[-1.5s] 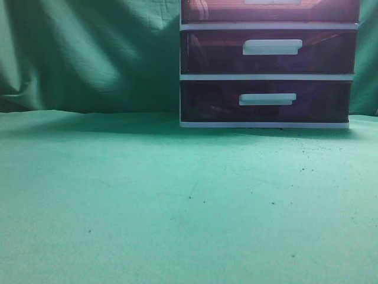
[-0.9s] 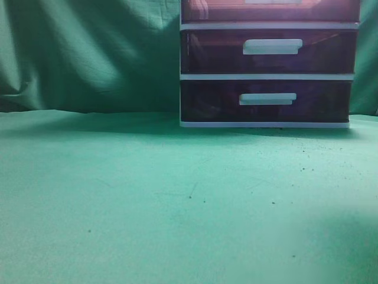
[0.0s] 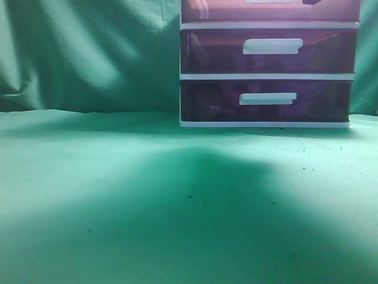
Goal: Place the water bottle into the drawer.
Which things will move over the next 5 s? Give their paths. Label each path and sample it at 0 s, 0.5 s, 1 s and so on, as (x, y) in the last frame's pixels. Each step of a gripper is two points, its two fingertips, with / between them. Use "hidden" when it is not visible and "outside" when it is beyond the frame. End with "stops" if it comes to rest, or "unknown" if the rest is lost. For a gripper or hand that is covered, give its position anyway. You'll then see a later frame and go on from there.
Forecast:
clear plastic water bottle: hidden hidden hidden hidden hidden hidden (184, 2) (194, 2) (202, 2) (223, 2) (253, 3)
translucent purple drawer with white handle: (270, 10) (270, 10) (275, 8) (279, 6) stops

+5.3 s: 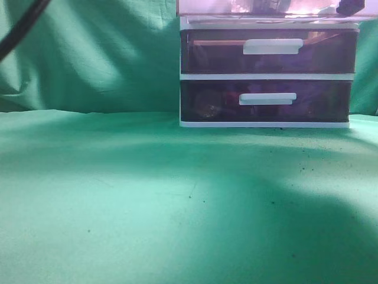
clear plastic water bottle: (281, 5) (282, 5) (272, 7) (263, 9) stops
translucent purple drawer with white handle: (280, 5) (280, 5) (274, 8) (269, 11) stops
black robot gripper: outside outside outside (273, 1)/(276, 0) (268, 8)/(273, 4) outside outside outside outside outside outside

